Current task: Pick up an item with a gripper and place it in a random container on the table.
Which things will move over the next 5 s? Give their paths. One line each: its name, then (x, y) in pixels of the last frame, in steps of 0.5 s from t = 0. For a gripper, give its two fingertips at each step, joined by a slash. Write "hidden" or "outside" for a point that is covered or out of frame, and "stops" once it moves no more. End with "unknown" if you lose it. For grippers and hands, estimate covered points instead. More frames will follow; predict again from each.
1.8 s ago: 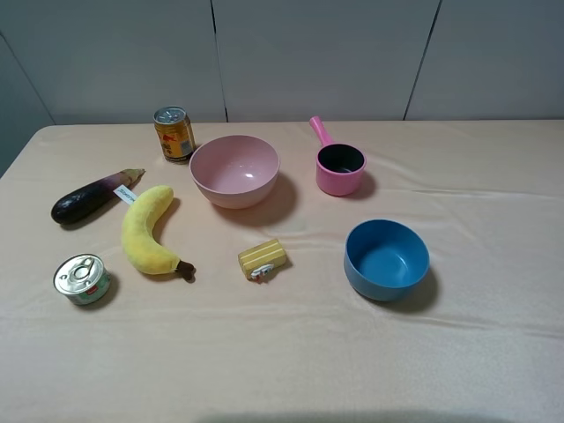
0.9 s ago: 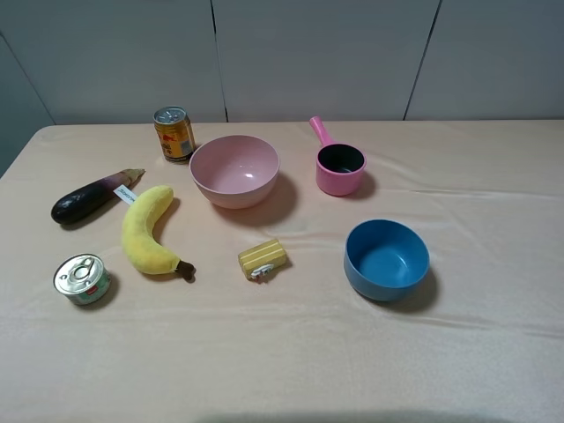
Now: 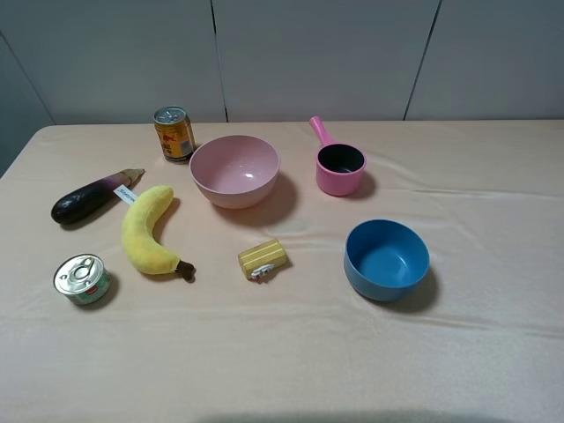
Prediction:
black robot gripper: outside outside outside outside (29, 234)/(4, 210) (72, 233)/(43, 200) (81, 255)/(51, 217) (93, 272)/(57, 230) (98, 280)/(61, 239) (105, 293)/(67, 250) (110, 299)/(71, 256)

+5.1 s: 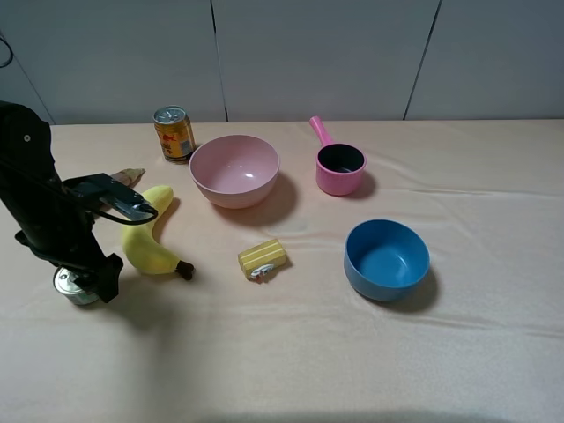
short green tin can: (82, 279) (82, 279) (82, 280) (84, 283) (80, 286) (68, 265) (84, 225) (131, 182) (209, 155) (278, 163) (326, 185)
black robot gripper: (110, 300)/(71, 256) (109, 300)/(71, 256) (101, 301)/(72, 264) (96, 300)/(75, 269) (93, 302)/(70, 271) (85, 279)/(60, 249) (102, 238)/(74, 211) (149, 195)/(121, 170) (226, 169)/(199, 144) (292, 178)/(266, 152) (341, 203)/(315, 174)

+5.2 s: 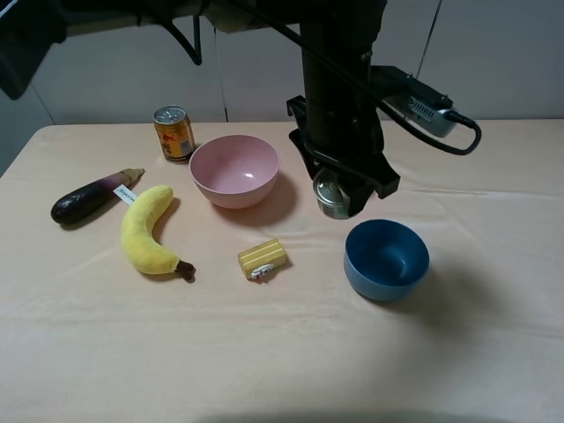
short green tin can: (338, 194) (378, 220) (382, 233) (385, 245) (386, 248) (385, 254) (383, 263) stops
black robot gripper: (354, 213)/(328, 183) (393, 240)/(367, 209) (395, 252)/(370, 222) (397, 265)/(373, 234) (397, 267)/(374, 236) (399, 274)/(370, 235) (402, 285)/(364, 234) (407, 284)/(364, 227) (424, 261)/(373, 202) (434, 228)/(378, 167) (423, 209)/(354, 145)

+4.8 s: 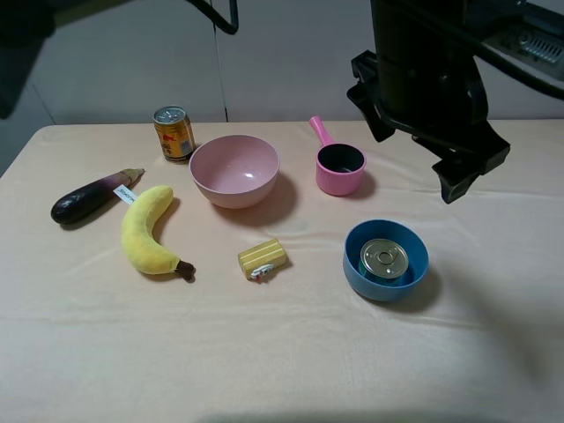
black robot gripper: (450, 201)/(382, 140) (381, 220)/(313, 152) (294, 242)/(227, 172) (191, 294)/(140, 199) (109, 332)/(70, 223) (61, 353)/(24, 245) (24, 352)/(0, 260) outside outside outside outside

